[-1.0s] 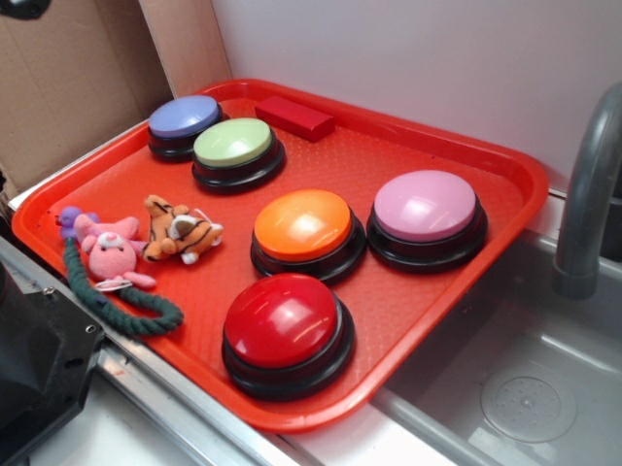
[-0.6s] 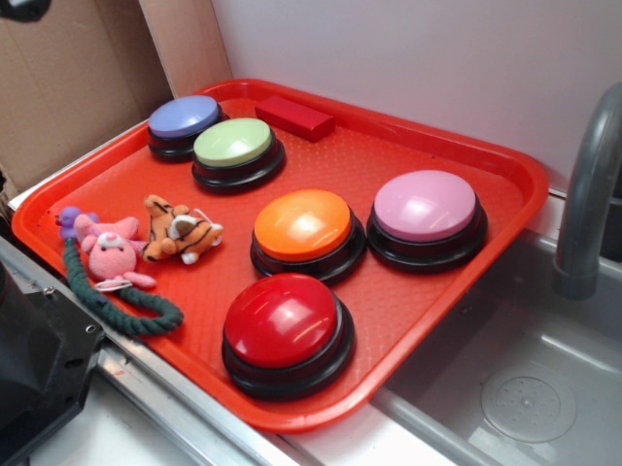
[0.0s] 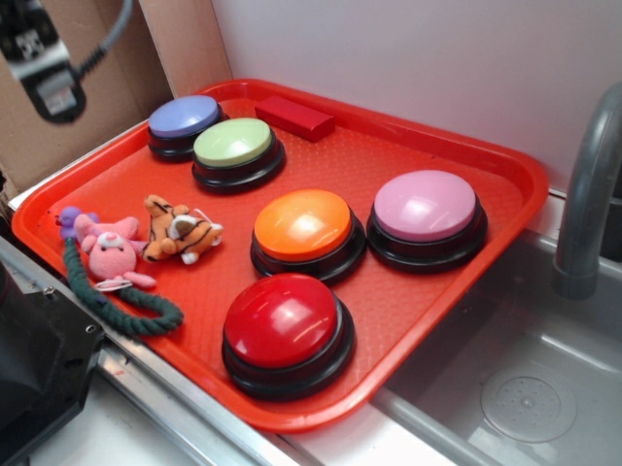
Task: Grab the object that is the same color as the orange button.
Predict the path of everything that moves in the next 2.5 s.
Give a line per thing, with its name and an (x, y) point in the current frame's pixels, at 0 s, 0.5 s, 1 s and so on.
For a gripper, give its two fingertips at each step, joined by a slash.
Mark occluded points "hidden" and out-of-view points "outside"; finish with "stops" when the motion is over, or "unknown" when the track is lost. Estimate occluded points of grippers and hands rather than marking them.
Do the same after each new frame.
orange striped plush tiger: (181, 232) (181, 232) (181, 232) (181, 232) (182, 229) (165, 204)
robot's right gripper: (44, 61)/(73, 101) (106, 130)/(122, 182) (166, 175)/(173, 227) (189, 210)/(195, 259) (187, 223)/(194, 260) (156, 188)/(174, 214)

